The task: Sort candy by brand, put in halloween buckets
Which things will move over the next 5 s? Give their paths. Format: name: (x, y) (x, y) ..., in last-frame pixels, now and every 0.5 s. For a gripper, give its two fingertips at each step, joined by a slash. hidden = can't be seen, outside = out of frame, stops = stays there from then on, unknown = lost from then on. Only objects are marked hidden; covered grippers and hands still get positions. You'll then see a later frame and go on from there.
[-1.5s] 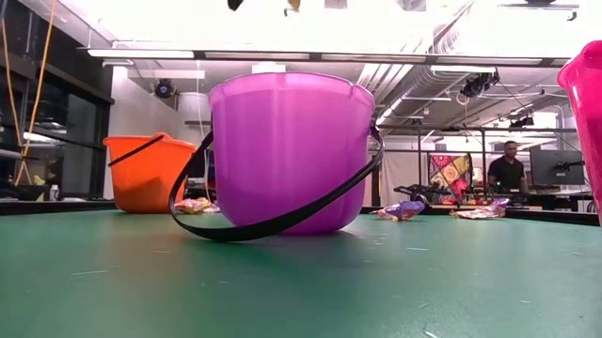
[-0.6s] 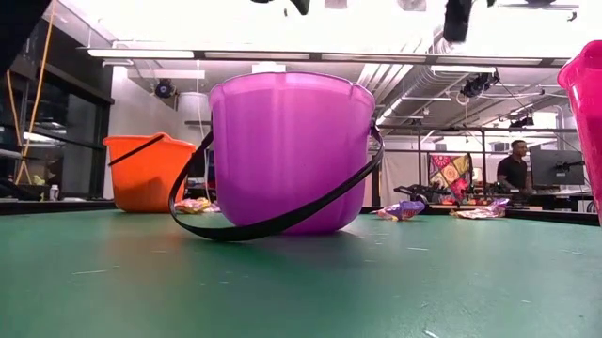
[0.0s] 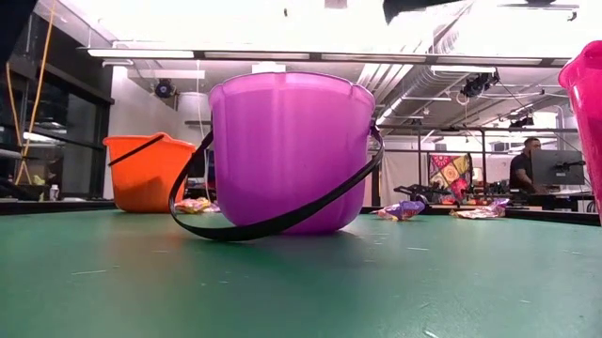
yellow and red candy packet: (192, 205) (192, 205) (192, 205) (191, 205) (190, 205) (189, 205) (190, 206) (191, 206) (190, 205) (182, 205) (174, 204)
robot's left gripper: outside (278, 79)/(286, 70) (221, 163)/(223, 163) (211, 190)/(208, 193) (214, 191)/(210, 194) (203, 200)/(200, 204) (203, 195)/(203, 195) (224, 154)/(224, 154) (215, 191)/(212, 194) (205, 196)/(203, 200) (193, 208)/(191, 210)

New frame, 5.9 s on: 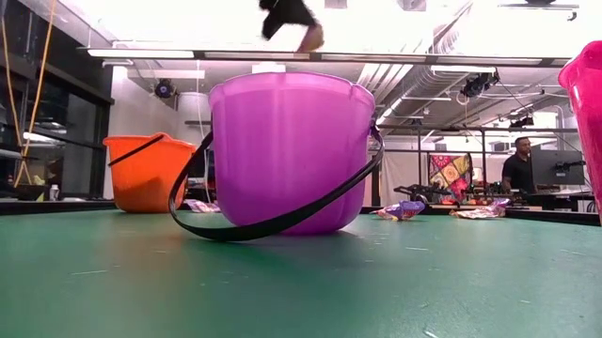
yellow and red candy packet: (311, 38) hidden (576, 36) hidden hidden hidden hidden hidden hidden hidden hidden
dark purple candy packet: (400, 210) (400, 210) (400, 210) (400, 210) (400, 210) (400, 210) (397, 205) (390, 193) hidden hidden hidden
robot's left gripper: (320, 28)/(320, 28) outside outside outside (269, 72)/(265, 53) (236, 49)/(240, 27) (236, 42)/(241, 26) (231, 51)/(237, 39) (232, 23)/(239, 10) (235, 25)/(241, 10) (239, 83)/(249, 76)
robot's right gripper: outside outside outside outside outside (403, 98)/(421, 107) (391, 190)/(413, 195) (404, 218)/(407, 219) (325, 53)/(325, 53) (302, 77)/(302, 89) (306, 17)/(310, 37)

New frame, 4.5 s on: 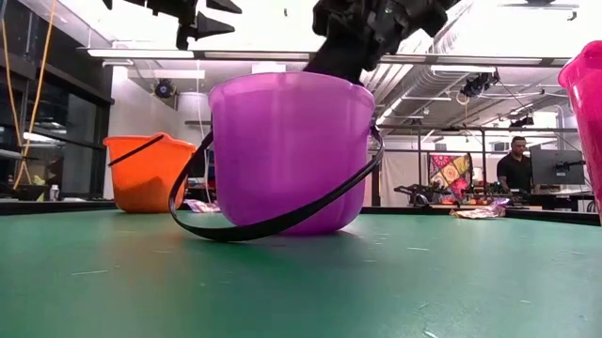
white and orange candy packet: (475, 213) (475, 213) (475, 213) (475, 213) (475, 213) (475, 213) (475, 213) (475, 213) (473, 211) (463, 201) (454, 193)
robot's left gripper: (235, 25)/(241, 10) (239, 83)/(249, 76) (246, 181)/(255, 181) (244, 211)/(252, 210) (264, 130)/(264, 130) (284, 34)/(284, 34) (291, 95)/(291, 87) (254, 65)/(251, 37) (228, 24)/(230, 5) (177, 19)/outside (129, 3)/outside
robot's right gripper: (302, 77)/(302, 89) (306, 17)/(310, 37) outside/(330, 11) outside/(331, 13) (340, 5)/(343, 24) (388, 46)/(388, 55) (396, 59)/(398, 67) (421, 105)/(434, 107) (446, 193)/(470, 192) (462, 222)/(484, 219) (422, 174)/(423, 174)

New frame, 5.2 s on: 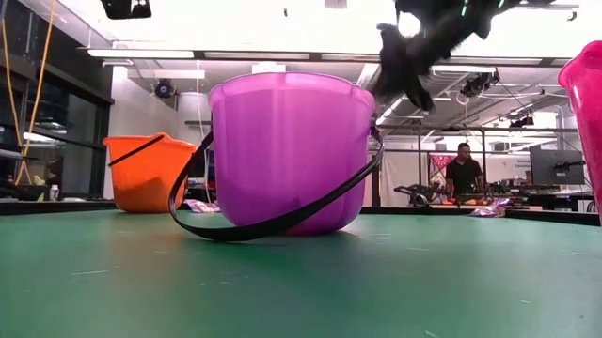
robot's left gripper: (124, 10)/outside outside outside outside outside outside outside (292, 66)/(296, 57) (257, 105)/(269, 96) (225, 174)/(237, 172) (214, 204)/(225, 205)
robot's right gripper: (366, 106)/(366, 107) (314, 28)/(315, 33) (291, 11)/(298, 58) outside outside outside outside outside (360, 19)/(370, 46) (347, 71)/(363, 94) (346, 76)/(362, 98)

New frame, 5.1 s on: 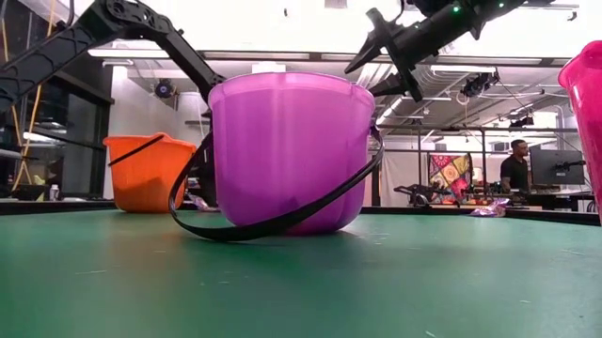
purple and red candy packet: (205, 204) hidden (287, 27) hidden hidden hidden hidden hidden hidden hidden hidden
pink bucket: (591, 131) (591, 131) (591, 131) (591, 131) (591, 131) (591, 131) (591, 131) (580, 139) stops
robot's left gripper: (212, 207)/(222, 208) (238, 181)/(238, 181) (298, 49)/(298, 49) (304, 84)/(308, 79) (266, 60)/(274, 39) (252, 37)/(264, 25) (243, 65)/(257, 58) (239, 74)/(252, 67) (236, 78)/(247, 72) (233, 82)/(242, 75) (233, 82)/(242, 75)
robot's right gripper: (346, 75)/(361, 98) (359, 42)/(370, 66) (388, 24)/(392, 51) (386, 9)/(390, 43) (385, 19)/(399, 50) (421, 141)/(446, 149) (448, 192)/(475, 195) (451, 198)/(475, 200) (416, 157)/(435, 161) (464, 157)/(489, 159) (472, 202)/(495, 206)

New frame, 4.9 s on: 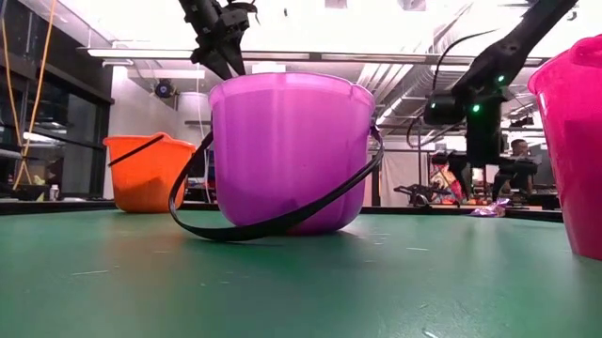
shiny purple candy packet: (491, 209) (490, 209) (485, 209) (473, 209) (457, 210) (447, 211) (448, 212) (416, 211) (368, 209) stops
robot's left gripper: (233, 82)/(242, 75) (233, 82)/(242, 75) (232, 82)/(242, 75) (232, 82)/(242, 75) (232, 82)/(241, 75) (232, 82)/(242, 75) (230, 83)/(242, 75) (228, 41)/(238, 29) outside outside outside
robot's right gripper: (471, 198)/(495, 202) (477, 208)/(497, 211) (485, 228)/(503, 229) (454, 224)/(476, 224) (457, 226)/(481, 224) (445, 166)/(465, 171) (431, 200)/(446, 203) (416, 185)/(417, 186) (331, 69)/(331, 69) (353, 176)/(364, 181) (361, 201)/(374, 207)

